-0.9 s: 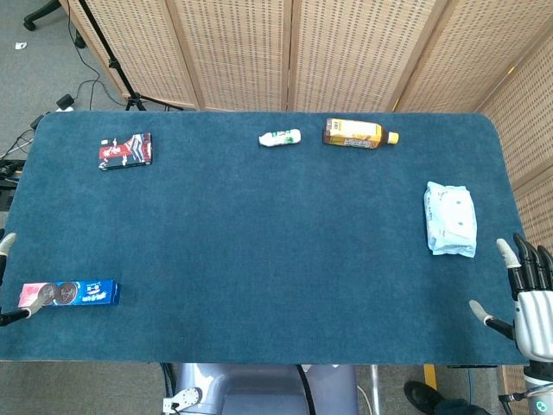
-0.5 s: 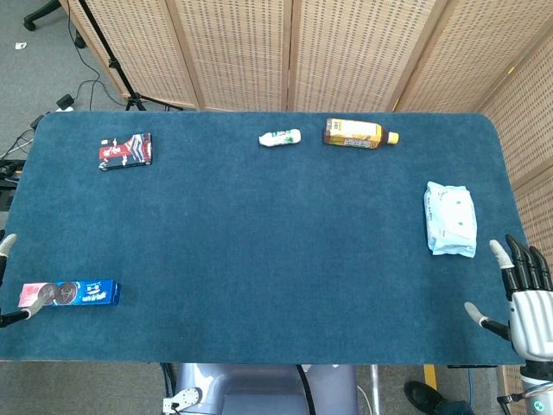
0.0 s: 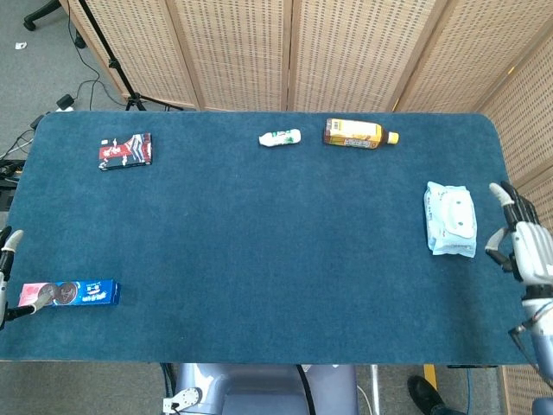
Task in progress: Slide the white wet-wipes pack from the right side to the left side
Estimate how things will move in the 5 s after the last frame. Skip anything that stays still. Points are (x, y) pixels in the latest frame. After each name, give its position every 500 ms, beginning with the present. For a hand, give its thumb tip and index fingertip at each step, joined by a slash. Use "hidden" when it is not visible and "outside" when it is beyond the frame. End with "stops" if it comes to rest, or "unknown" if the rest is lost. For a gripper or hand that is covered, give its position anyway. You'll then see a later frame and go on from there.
white wet-wipes pack: (450, 220) (450, 220) (450, 220) (443, 220) (404, 224) (347, 233) (298, 246) (268, 251) (241, 256) (230, 259) (230, 259)
left robot hand: (49, 294)/(22, 231) (54, 290)/(31, 227) (61, 288)/(38, 225) (62, 289)/(40, 226) (62, 290)/(41, 227) (63, 291)/(41, 228) (63, 291)/(42, 228) (64, 291)/(43, 228) (65, 291)/(45, 228) (67, 291)/(47, 227) (85, 272)/(77, 207)
right robot hand: (505, 228)/(491, 185) (512, 200)/(493, 172) (500, 211)/(479, 193) (477, 215)/(451, 202) (440, 217)/(409, 205) (381, 222)/(349, 214) (329, 231)/(297, 226) (296, 238)/(266, 233) (267, 242)/(238, 238) (259, 234)/(229, 226) (323, 219)/(312, 167)

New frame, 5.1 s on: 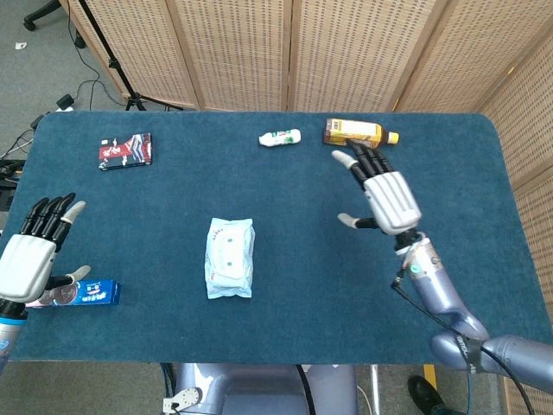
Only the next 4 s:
white wet-wipes pack: (230, 259) (230, 259) (230, 259) (228, 256) (217, 248) (175, 230) (129, 225) (100, 225) (90, 226)
left robot hand: (89, 267)/(85, 202) (158, 263)/(197, 219) (233, 277)/(256, 260) (263, 286)/(272, 273) (233, 271)/(245, 258) (189, 248)/(198, 233) (142, 240)/(151, 224) (114, 240)/(126, 220) (110, 240)/(134, 212)
right robot hand: (339, 216)/(333, 153) (473, 241)/(503, 184) (485, 256)/(523, 200) (484, 257)/(523, 201) (485, 257)/(524, 201) (479, 258)/(516, 202) (474, 259)/(509, 202) stops

